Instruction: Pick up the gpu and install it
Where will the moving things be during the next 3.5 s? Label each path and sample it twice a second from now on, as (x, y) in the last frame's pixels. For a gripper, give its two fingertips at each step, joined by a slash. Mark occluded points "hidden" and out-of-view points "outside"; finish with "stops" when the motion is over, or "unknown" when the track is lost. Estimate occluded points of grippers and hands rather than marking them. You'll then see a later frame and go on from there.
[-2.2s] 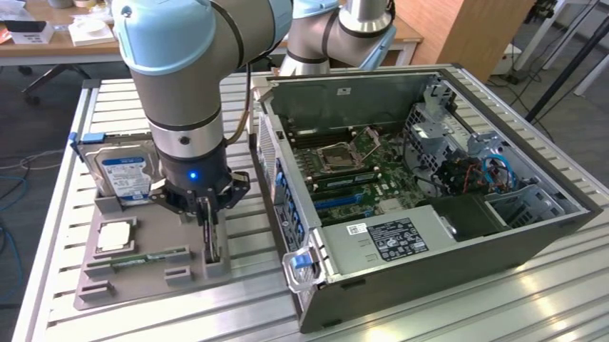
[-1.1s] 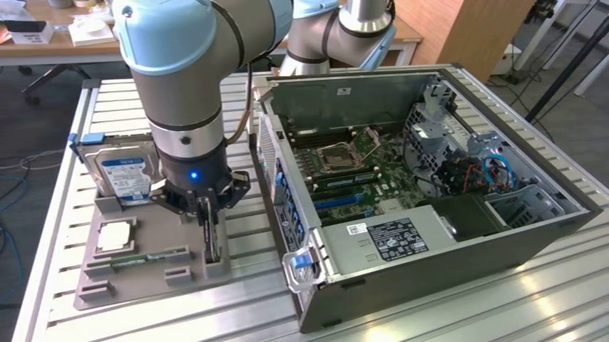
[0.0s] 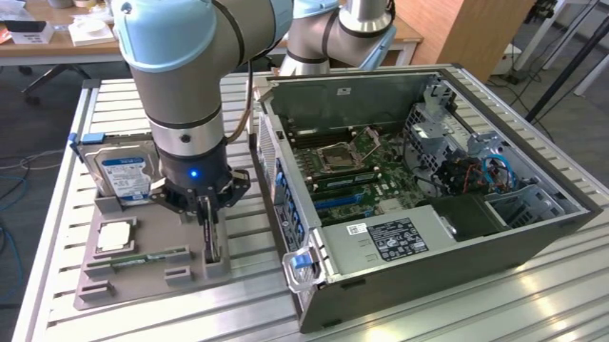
graphics card: (209, 230) (209, 226) (208, 221) (207, 214) (205, 204) (203, 193) (201, 183) (200, 173)
gripper: (224, 218)/(213, 220) (223, 216)/(212, 217) (223, 211)/(211, 212) (222, 203)/(210, 204) (221, 194)/(209, 195) (220, 185)/(207, 186) (218, 174)/(206, 175) (217, 164)/(204, 165)

